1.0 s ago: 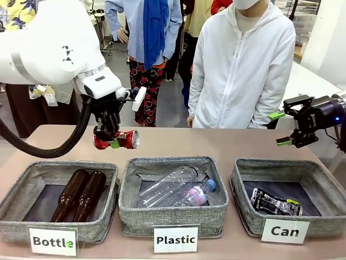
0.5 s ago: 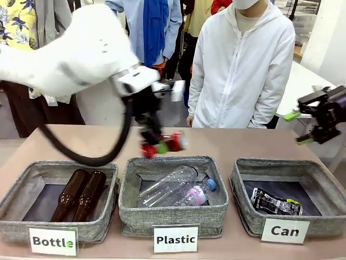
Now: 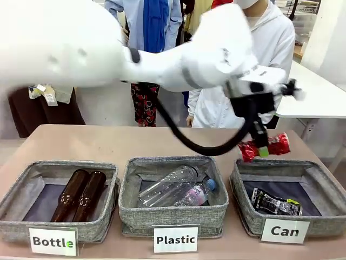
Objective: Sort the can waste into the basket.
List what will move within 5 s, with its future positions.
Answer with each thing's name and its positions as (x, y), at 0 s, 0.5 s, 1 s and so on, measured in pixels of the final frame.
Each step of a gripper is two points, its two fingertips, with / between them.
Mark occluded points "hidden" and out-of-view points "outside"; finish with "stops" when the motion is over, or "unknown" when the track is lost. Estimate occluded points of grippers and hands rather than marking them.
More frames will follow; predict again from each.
crushed red can: (264, 147) (282, 167) (281, 172) (278, 175) (275, 178) (272, 181) (269, 185) (266, 188) (264, 190) stops
robot's left gripper: (265, 155)/(263, 150) (285, 175)/(281, 170) (287, 178)/(278, 166) (289, 180)/(278, 164) (276, 161)/(261, 146) (205, 111)/(185, 113) (192, 105)/(172, 111) (192, 105)/(172, 111) (182, 97)/(164, 111) (124, 77)/(114, 102) (90, 102)/(87, 133)
robot's right gripper: outside outside outside outside outside (288, 153)/(278, 129) (234, 141)/(228, 113) (242, 132)/(241, 104) (236, 134)/(234, 105) stops

